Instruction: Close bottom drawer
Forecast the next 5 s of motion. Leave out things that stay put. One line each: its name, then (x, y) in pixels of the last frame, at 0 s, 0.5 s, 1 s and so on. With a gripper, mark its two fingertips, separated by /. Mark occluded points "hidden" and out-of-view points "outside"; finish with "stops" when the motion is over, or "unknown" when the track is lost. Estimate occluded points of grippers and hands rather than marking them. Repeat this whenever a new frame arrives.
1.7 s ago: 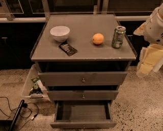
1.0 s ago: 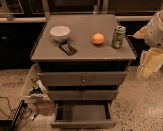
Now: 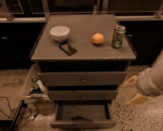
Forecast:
robot gripper with yellow fingers: (123, 85)/(126, 104) (122, 94)/(123, 102) (122, 97)/(123, 102) (117, 108)/(117, 112) (113, 113)/(114, 116) (111, 115)/(112, 118) (109, 117)/(110, 119) (106, 119)/(107, 122) (104, 123)/(105, 125) (104, 124)/(105, 126) (103, 125)/(104, 127)

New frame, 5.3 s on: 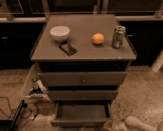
grey bottom drawer with knob: (83, 112) (83, 112) (83, 112) (83, 111) (83, 108) (83, 105) (83, 101) (83, 101) (83, 101) (83, 101) (83, 99)
robot gripper with yellow fingers: (104, 125)/(105, 127) (103, 125)/(104, 127) (103, 125)/(104, 127) (104, 122)/(105, 130) (102, 119)/(103, 125) (101, 117)/(101, 119) (101, 113)/(101, 115) (101, 113)/(101, 115) (100, 111)/(99, 116) (99, 108)/(98, 118) (101, 106)/(100, 123)

